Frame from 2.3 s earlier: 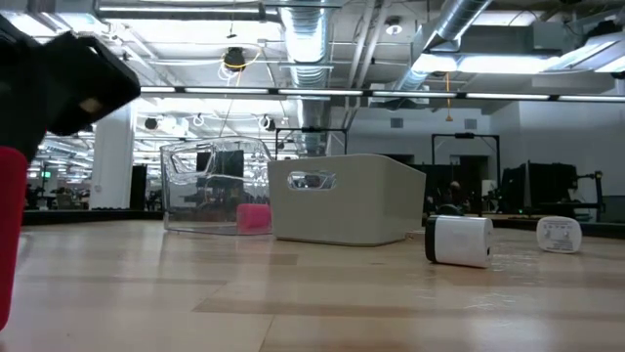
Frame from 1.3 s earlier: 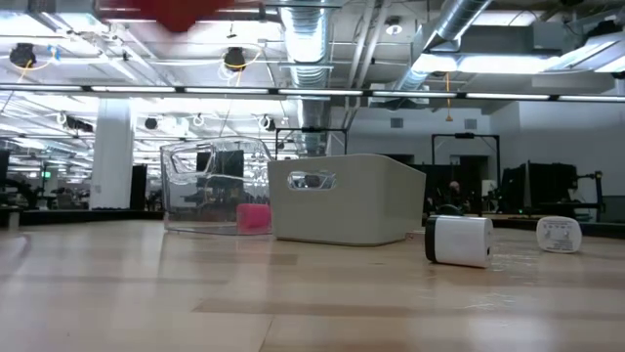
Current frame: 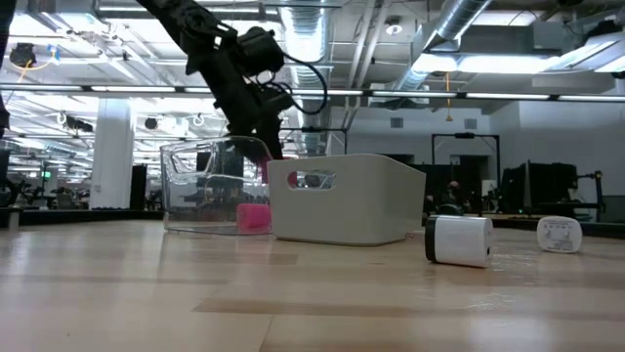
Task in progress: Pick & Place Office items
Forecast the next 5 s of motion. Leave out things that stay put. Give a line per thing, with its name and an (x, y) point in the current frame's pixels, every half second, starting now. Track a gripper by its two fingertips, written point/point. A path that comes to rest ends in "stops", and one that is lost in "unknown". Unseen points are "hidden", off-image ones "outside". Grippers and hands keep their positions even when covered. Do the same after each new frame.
red charger block: (280, 174) (281, 176) (277, 214) stops
bright pink charger cube: (254, 217) (254, 217) (236, 216) stops
pink and white charger: hidden hidden hidden hidden hidden hidden hidden hidden hidden (188, 50) (261, 101)
robot's left gripper: (275, 169)/(282, 166) (277, 175)/(286, 171) (284, 143)/(292, 127) outside outside outside outside outside outside (116, 118)/(112, 94) (281, 123)/(288, 116)

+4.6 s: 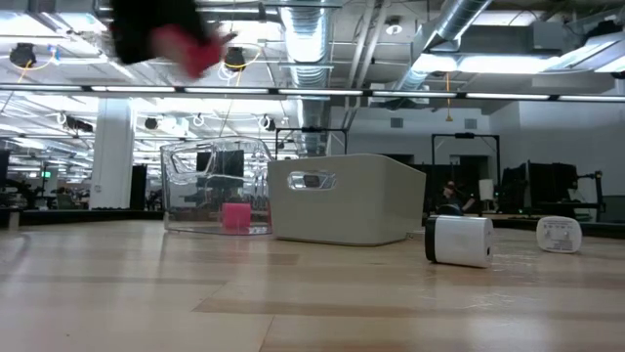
pink and white charger: (188, 50) (259, 121) (255, 172) (258, 195) (262, 217) stops
robot's left gripper: (200, 72)/(203, 48) (271, 145)/(277, 140) (260, 183)/(265, 182) (259, 174)/(269, 169) (294, 23)/outside outside outside outside outside outside outside

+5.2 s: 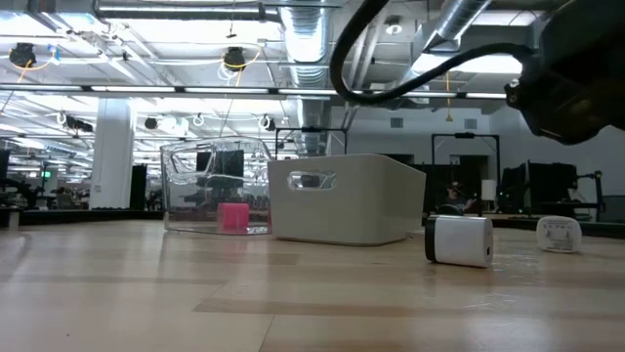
bright pink charger cube: (233, 216) (233, 216) (233, 216) (233, 216) (233, 216) (230, 215) (213, 216) stops
pinkish-red charger: hidden (586, 106) (446, 87) (305, 101) (277, 163) (266, 204) (276, 216) stops
green and white charger: (559, 235) (559, 235) (559, 235) (559, 235) (559, 235) (559, 235) (559, 235) (559, 235) (559, 235) (563, 235) (581, 236)
robot's right gripper: outside outside (403, 46)/(427, 63) (281, 88)/(297, 105) (266, 152)/(282, 167) (261, 138)/(285, 160) (313, 95)/(334, 111) (497, 101)/(520, 120) outside/(603, 128) (579, 158)/(513, 149) outside/(542, 225)

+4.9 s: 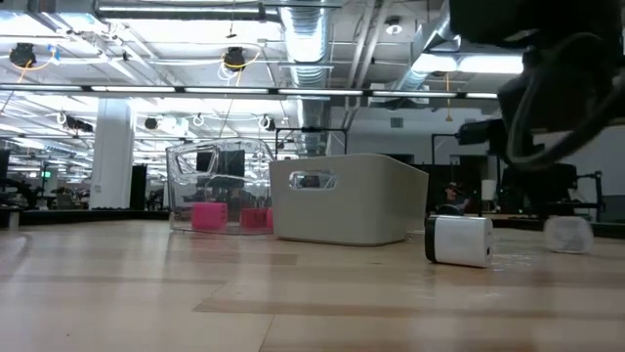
green and white charger: (568, 235) (580, 235) (601, 236) (436, 106) (301, 28) (285, 77) (289, 117) (288, 155) (250, 206) (234, 218) (226, 219)
robot's left gripper: outside outside outside outside outside outside outside outside (154, 65)/(154, 59) (127, 17)/(115, 7) (149, 52)/(141, 46)
robot's right gripper: outside/(545, 219) outside/(562, 251) outside/(593, 258) (505, 98)/(464, 109) (263, 49)/(265, 52) (266, 84)/(273, 92) (274, 110)/(280, 117) (275, 110)/(282, 122) (265, 95)/(276, 120) (254, 69)/(263, 99) (285, 89)/(282, 120)

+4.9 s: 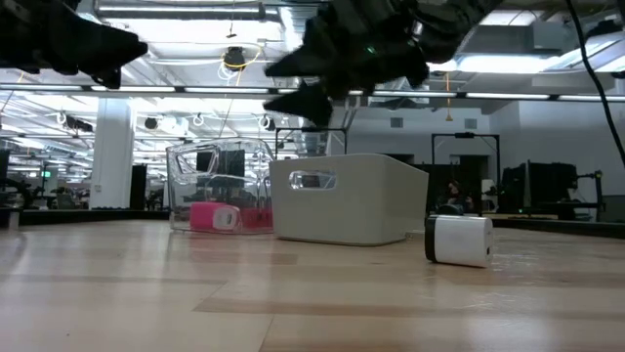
white and black charger: (459, 241) (459, 241) (459, 241) (459, 241) (459, 241) (459, 241) hidden (352, 50) (299, 96) (288, 127) hidden
robot's left gripper: (145, 47)/(137, 40) (154, 55)/(147, 49) (154, 47)/(147, 40) stops
robot's right gripper: (265, 73)/(264, 105) (415, 27)/(398, 72) (418, 104)/(427, 132) (413, 200)/(437, 194) (433, 243)/(450, 230) (436, 249)/(443, 243) outside (337, 40)/(338, 52) (260, 98)/(265, 107) (279, 146)/(283, 151) (276, 174)/(280, 178)

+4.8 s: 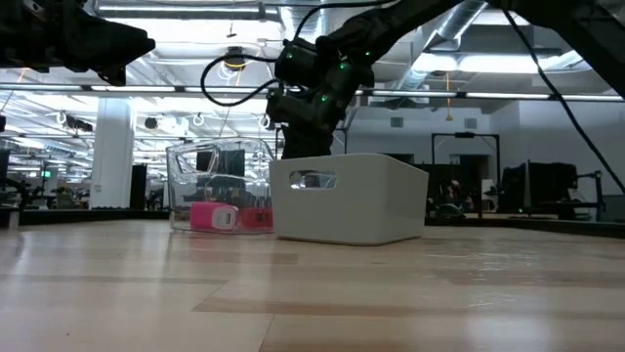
robot's left gripper: (154, 44)/(147, 38) (155, 44)/(147, 38) (154, 54)/(147, 48) (158, 79)/(152, 74) (161, 84)/(156, 80) (167, 96)/(163, 91) stops
robot's right gripper: (278, 177)/(283, 181) (272, 172)/(276, 176) (265, 165)/(278, 176) (250, 54)/(257, 80) outside/(374, 24) (466, 58)/(441, 80) (491, 91)/(468, 107) (506, 78)/(481, 96) stops

